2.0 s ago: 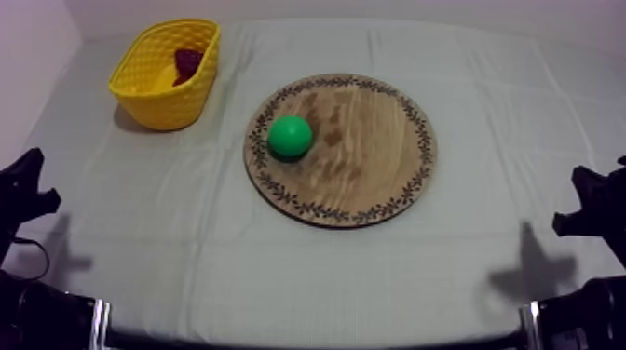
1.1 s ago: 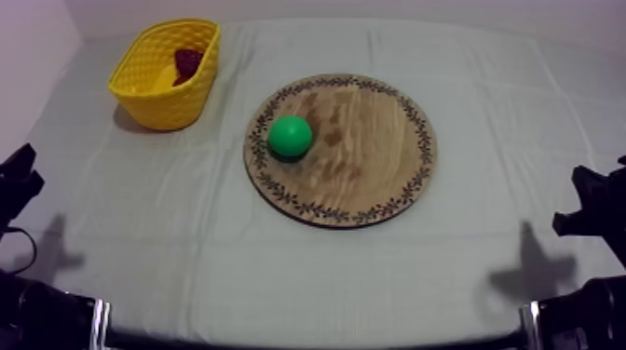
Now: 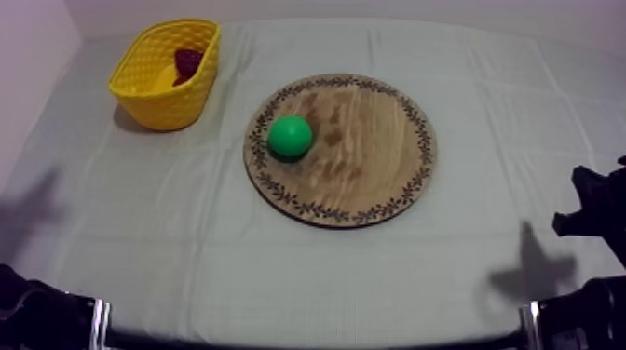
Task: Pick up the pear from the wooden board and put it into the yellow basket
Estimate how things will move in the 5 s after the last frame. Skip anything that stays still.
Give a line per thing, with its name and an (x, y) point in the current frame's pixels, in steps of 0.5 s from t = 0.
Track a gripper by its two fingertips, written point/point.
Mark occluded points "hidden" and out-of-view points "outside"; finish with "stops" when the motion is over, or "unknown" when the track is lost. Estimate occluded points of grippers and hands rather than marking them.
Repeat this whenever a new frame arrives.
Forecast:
round green pear: (291, 136) (291, 136) (291, 136) (291, 136) (291, 136) (291, 136) (291, 136) (291, 136) (291, 136) (291, 136) (277, 122)
robot's left gripper: outside outside outside (249, 63)/(249, 63) (240, 67)/(266, 69) (210, 78)/(285, 80) (227, 112)/(297, 118) (249, 125)/(313, 132) (255, 135)/(315, 144) (259, 136)/(317, 146) (264, 126)/(306, 134)

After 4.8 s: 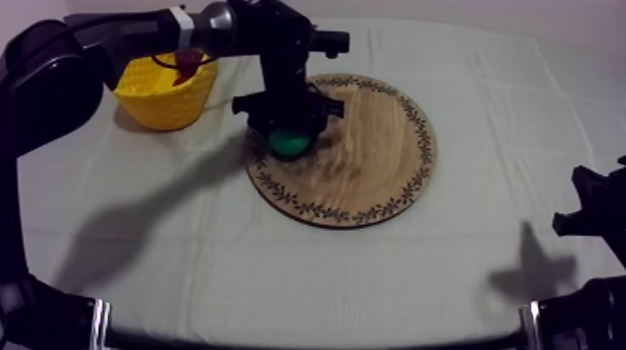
round green pear: (290, 136) (259, 101) (166, 84) (143, 49) (146, 66) (152, 71) (159, 76) (164, 78) stops
robot's left gripper: (268, 133)/(310, 141) (240, 102)/(284, 108) (152, 86)/(198, 92) (133, 54)/(173, 53) (137, 71)/(174, 70) (128, 66)/(179, 60) (98, 34)/(131, 24) (51, 16)/(53, 14) (16, 92)/(17, 92) (38, 148)/(38, 148) (31, 153)/(32, 153)

